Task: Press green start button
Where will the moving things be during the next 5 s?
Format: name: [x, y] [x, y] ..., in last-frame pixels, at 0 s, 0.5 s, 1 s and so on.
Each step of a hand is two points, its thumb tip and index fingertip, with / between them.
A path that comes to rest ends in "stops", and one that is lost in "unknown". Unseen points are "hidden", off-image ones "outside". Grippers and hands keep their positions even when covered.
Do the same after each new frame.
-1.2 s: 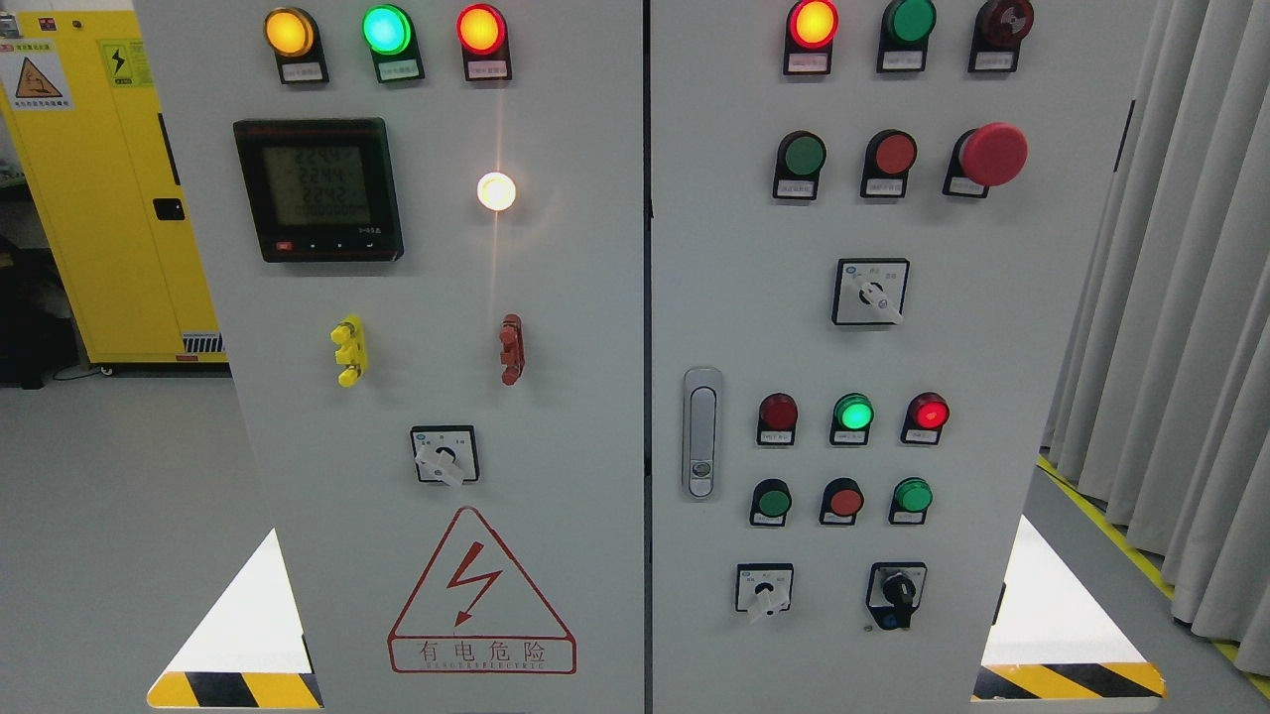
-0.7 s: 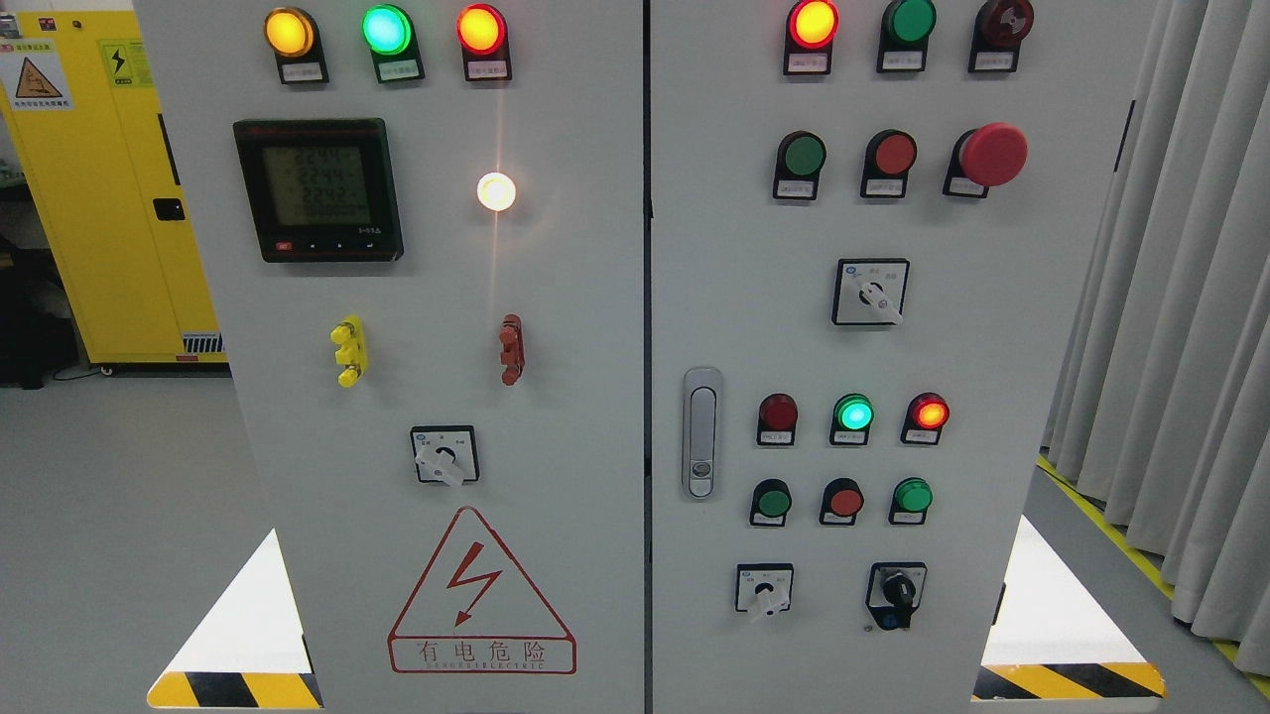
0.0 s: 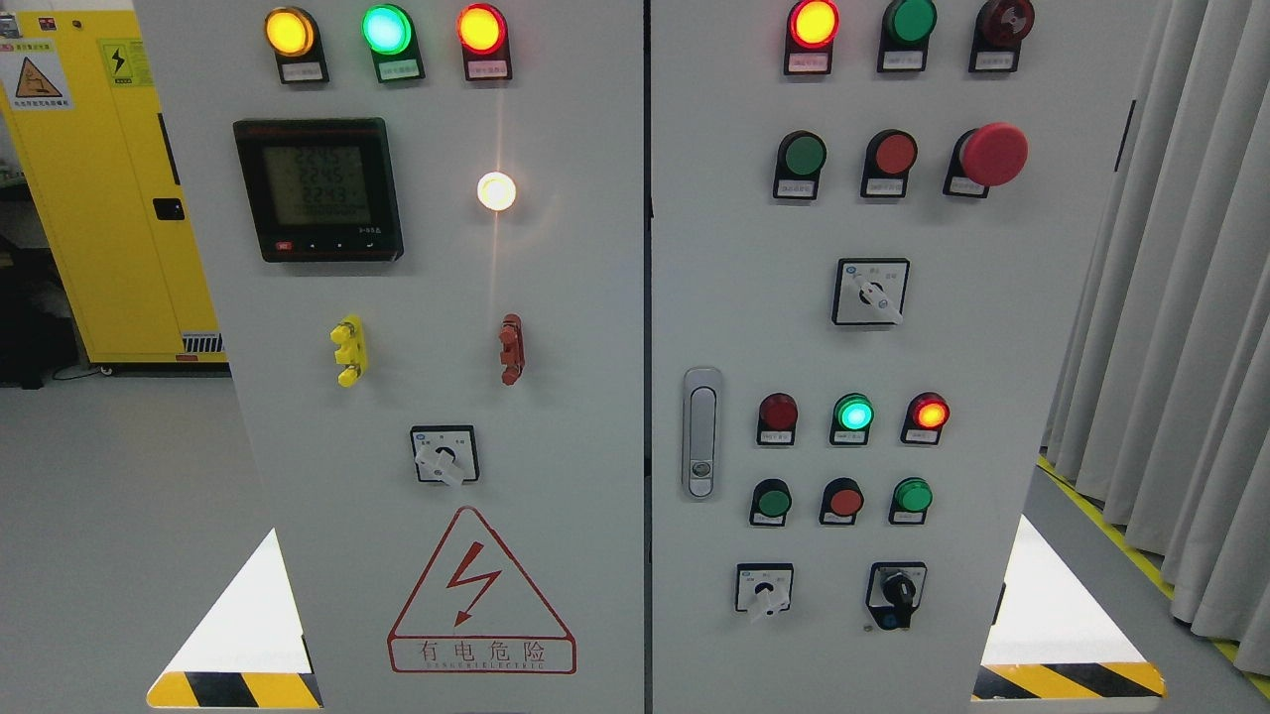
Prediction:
robot hand: outside outside outside outside outside [780, 709]/[792, 614] [769, 678]/[784, 546] [766, 646]/[782, 517] [764, 641]/[781, 515] stops

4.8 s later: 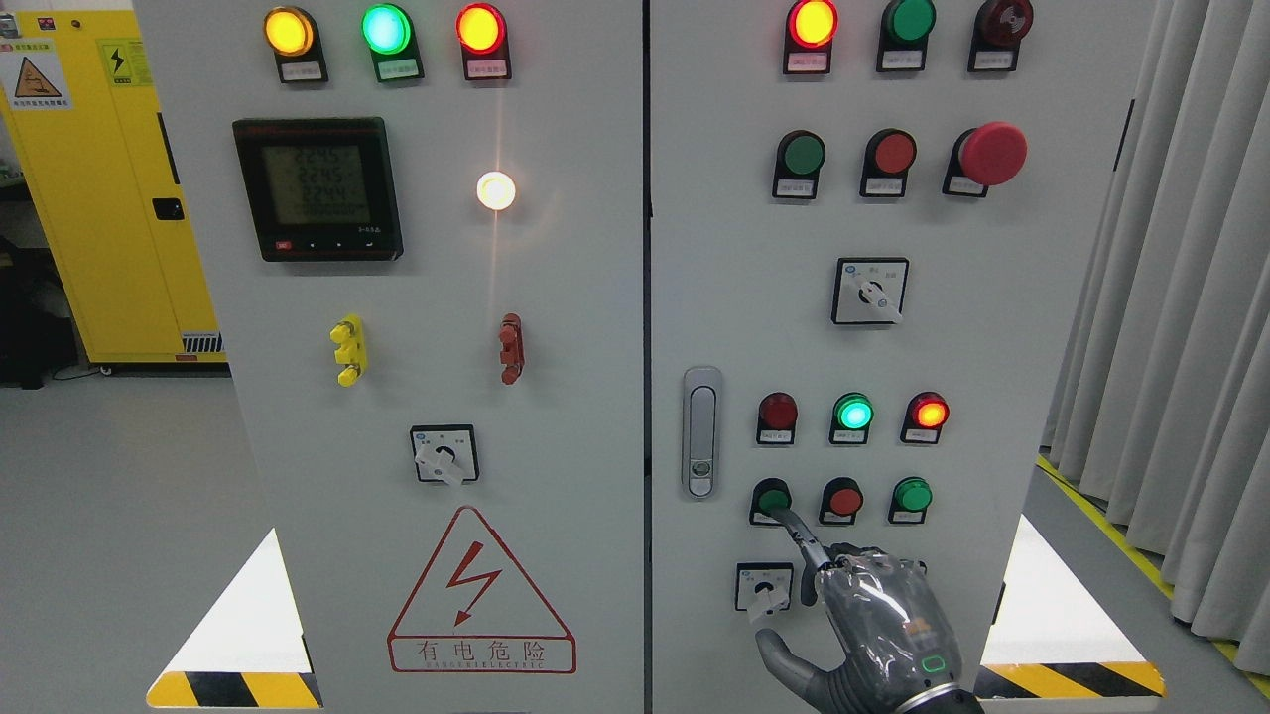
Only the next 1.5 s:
robot's right hand: [783, 622] [783, 618] [762, 602] [777, 588]

